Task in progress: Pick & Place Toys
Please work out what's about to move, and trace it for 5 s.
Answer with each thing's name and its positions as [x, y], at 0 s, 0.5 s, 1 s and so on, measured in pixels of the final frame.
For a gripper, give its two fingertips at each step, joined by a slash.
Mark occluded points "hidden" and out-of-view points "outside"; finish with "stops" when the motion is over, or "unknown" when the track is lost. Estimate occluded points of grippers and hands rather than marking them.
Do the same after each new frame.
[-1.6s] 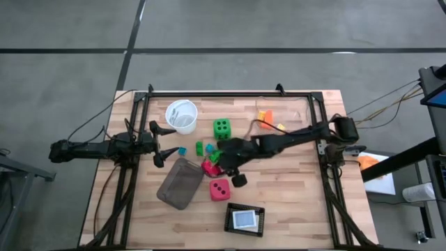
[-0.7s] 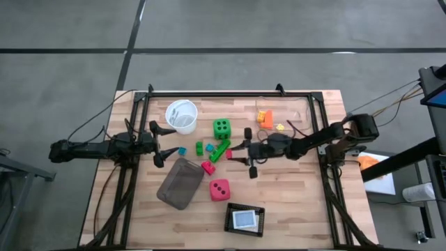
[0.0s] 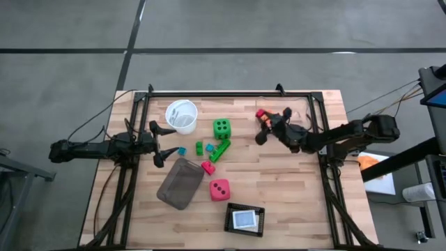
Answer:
small red block: [261, 114] [267, 113] [273, 112] [277, 111] hidden [293, 116] stops
robot's left gripper: [176, 132]/[179, 148] [177, 132]/[179, 148] [177, 132]/[179, 148] [177, 132]/[179, 148] [177, 132]/[179, 148] [177, 132]/[179, 148] [177, 132]/[179, 147] [190, 136]/[193, 152] [212, 142]/[217, 157] [216, 139]/[223, 152] [213, 142]/[220, 154]
robot's right gripper: [257, 115]/[261, 112] [269, 113]/[273, 111] [268, 114]/[277, 110] [266, 117]/[278, 111] [265, 113]/[277, 107] [248, 122]/[257, 112] [237, 151]/[243, 137] [236, 153]/[242, 137] [242, 152]/[250, 137] [252, 155]/[260, 140] [252, 155]/[261, 140]

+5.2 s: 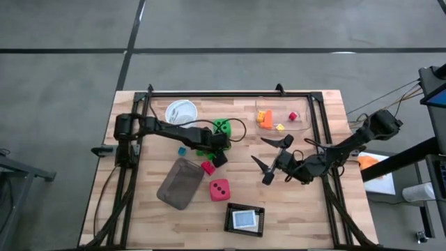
robot's left gripper: [214, 143]/[220, 152] [215, 144]/[218, 150] [217, 145]/[220, 151] [219, 147]/[220, 155] [214, 148]/[215, 156] [219, 149]/[219, 157] [220, 149]/[220, 157] [220, 147]/[221, 155] [220, 147]/[221, 156] [220, 148]/[221, 156] [216, 145]/[216, 165]
robot's right gripper: [252, 155]/[261, 140] [251, 156]/[260, 140] [249, 155]/[258, 140] [246, 162]/[252, 146] [237, 155]/[239, 139] [223, 155]/[224, 138] [224, 159]/[222, 142] [223, 160]/[221, 143] [215, 157]/[214, 141] [215, 154]/[214, 146] [215, 155]/[215, 148]

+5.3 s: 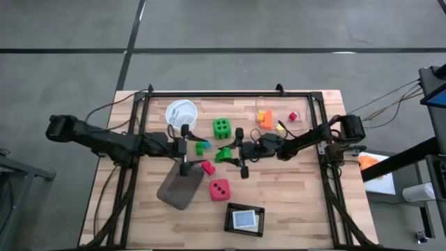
long green block: [223, 155] [246, 141] [266, 118] [276, 109] [277, 109] hidden [279, 122] stops
robot's left gripper: [207, 142]/[207, 160] [190, 139]/[190, 157] [184, 137]/[185, 154] [184, 136]/[186, 153] [184, 136]/[186, 153] [184, 136]/[186, 153] [185, 137]/[186, 153] [195, 144]/[195, 160] [207, 141]/[207, 157] [202, 146]/[200, 161] [201, 150]/[198, 165]
robot's right gripper: [220, 158]/[219, 151] [243, 145]/[245, 138] [262, 113]/[268, 109] [271, 108]/[277, 104] [272, 112]/[277, 108] [268, 112]/[281, 103] [256, 117]/[264, 108] [249, 135]/[254, 125] [248, 141]/[252, 132] stops

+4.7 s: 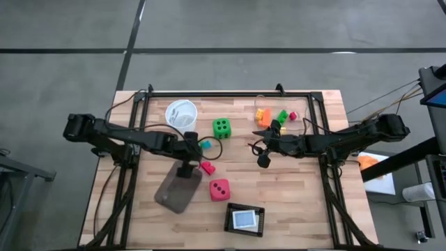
small blue block: [206, 144] [206, 144] [206, 144] [207, 145] hidden hidden hidden [211, 137] [216, 137] [222, 137] [225, 135]
robot's left gripper: [200, 150]/[197, 165] [204, 148]/[201, 164] [206, 143]/[204, 158] [206, 137]/[206, 151] [208, 138]/[210, 152] [205, 138]/[207, 148] [206, 141]/[206, 146] [206, 138]/[207, 143] [218, 133]/[219, 139] [222, 136]/[223, 141] [225, 134]/[225, 139]
robot's right gripper: [248, 144]/[252, 134] [248, 144]/[252, 134] [248, 145]/[252, 135] [248, 145]/[252, 135] [248, 145]/[252, 135] [248, 145]/[252, 135] [248, 145]/[252, 135] [248, 145]/[252, 135] [239, 148]/[242, 137] [232, 142]/[237, 133] [229, 148]/[234, 138]

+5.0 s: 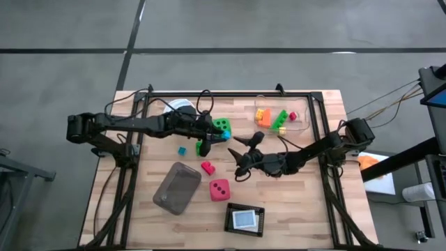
small blue block: [225, 135] [226, 134] [226, 134] [226, 134] [226, 134] [226, 133] [226, 137] [224, 155] [237, 147] hidden hidden
robot's left gripper: [225, 134]/[225, 139] [225, 133]/[226, 139] [226, 134]/[226, 139] [226, 133]/[226, 138] [226, 133]/[226, 139] [226, 133]/[226, 138] [225, 131]/[224, 145] [207, 132]/[204, 150] [192, 136]/[189, 155] stops
robot's right gripper: [229, 148]/[234, 138] [226, 148]/[234, 132] [225, 144]/[231, 131] [222, 141]/[229, 129] [222, 138]/[228, 128] [224, 135]/[227, 130] [224, 136]/[227, 132] [220, 162]/[220, 156] [232, 152]/[233, 147] [253, 119]/[256, 115] [269, 110]/[272, 107]

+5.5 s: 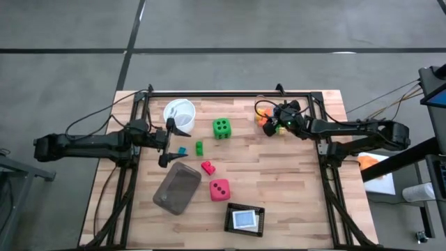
robot's left gripper: [191, 137]/[188, 155] [193, 136]/[191, 154] [204, 140]/[203, 156] [211, 149]/[205, 164] [213, 153]/[207, 168] [211, 154]/[204, 168] [212, 148]/[206, 163] [211, 141]/[206, 156] [210, 137]/[209, 151] [189, 130]/[191, 142] [188, 130]/[190, 142]
robot's right gripper: [265, 115]/[274, 107] [250, 123]/[257, 112] [245, 136]/[250, 123] [245, 140]/[250, 126] [245, 141]/[250, 128] [245, 142]/[250, 128] [245, 142]/[250, 128] [245, 142]/[250, 128] [230, 156]/[231, 142] [209, 168]/[211, 155] [208, 172]/[211, 159]

